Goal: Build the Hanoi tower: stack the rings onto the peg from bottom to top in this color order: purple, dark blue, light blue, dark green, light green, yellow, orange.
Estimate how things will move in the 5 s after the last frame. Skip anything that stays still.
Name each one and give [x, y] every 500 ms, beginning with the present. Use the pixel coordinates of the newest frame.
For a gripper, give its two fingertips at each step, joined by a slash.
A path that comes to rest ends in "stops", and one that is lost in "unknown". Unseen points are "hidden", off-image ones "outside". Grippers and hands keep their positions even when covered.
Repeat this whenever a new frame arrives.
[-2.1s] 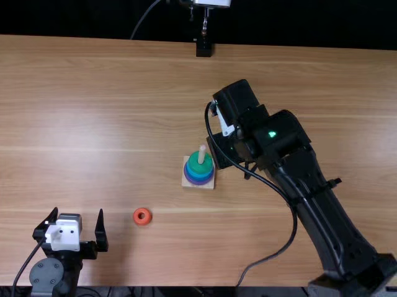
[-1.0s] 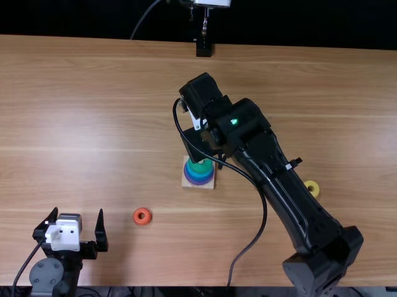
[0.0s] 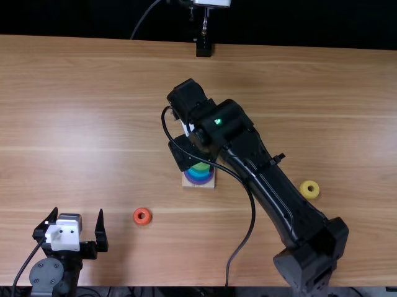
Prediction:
robot's right gripper: [179, 155]/[209, 140] [180, 142]/[216, 128] [233, 142]/[274, 141] [290, 165]/[331, 163] [288, 183]/[325, 181] [289, 180]/[325, 179] [292, 181]/[327, 180] [292, 183]/[327, 183] [292, 182]/[326, 182] [291, 186]/[325, 186] [298, 187]/[316, 187]

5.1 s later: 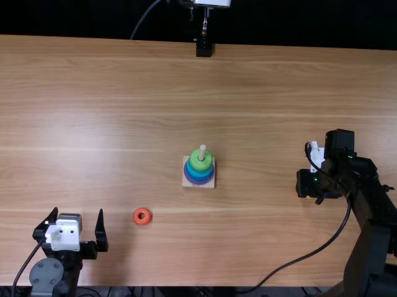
robot's right gripper: [298, 187]/[316, 187] [295, 163]/[315, 162] [265, 141]/[286, 139] [223, 142]/[245, 135] [202, 146]/[222, 139] [186, 150]/[206, 142] [185, 149]/[205, 141] [186, 149]/[205, 141] [193, 144]/[213, 137] [192, 145]/[211, 138] [192, 148]/[212, 141]

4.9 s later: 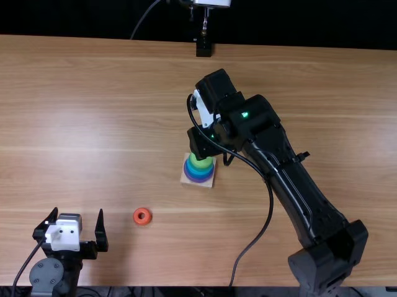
robot's right gripper: [191, 147]/[211, 140] [191, 157]/[221, 147] [186, 125]/[222, 113] [271, 95]/[318, 93] [321, 148]/[371, 148] [304, 196]/[352, 191] [299, 208]/[344, 208] [293, 211]/[335, 211] [297, 209]/[340, 211] stops

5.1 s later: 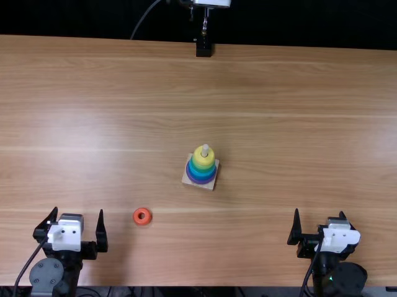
robot's left gripper: [60, 208]/[102, 211] [46, 165]/[97, 172] [61, 183]/[108, 190] [105, 191]/[144, 199] [113, 203]/[150, 208] [123, 209]/[159, 217] [121, 218]/[157, 226] [126, 211]/[161, 218] [126, 211]/[161, 219] [127, 212]/[159, 219] [134, 217]/[151, 221]

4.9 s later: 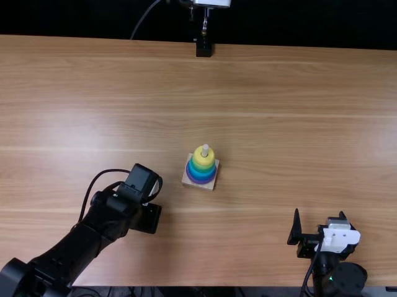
robot's left gripper: [130, 215]/[153, 220] [132, 225]/[148, 228] [136, 201]/[155, 205] [142, 168]/[162, 171] [157, 143]/[177, 147] [187, 141]/[206, 146] [194, 142]/[213, 148] [198, 146]/[216, 152] [197, 146]/[218, 153] [193, 142]/[226, 153] [148, 97]/[189, 103]

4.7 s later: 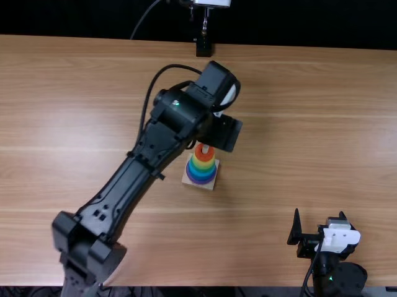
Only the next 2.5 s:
robot's left gripper: [196, 123]/[231, 134] [110, 110]/[153, 112] [56, 158]/[100, 156] [60, 188]/[105, 193] [66, 203]/[108, 208] [67, 205]/[109, 210]

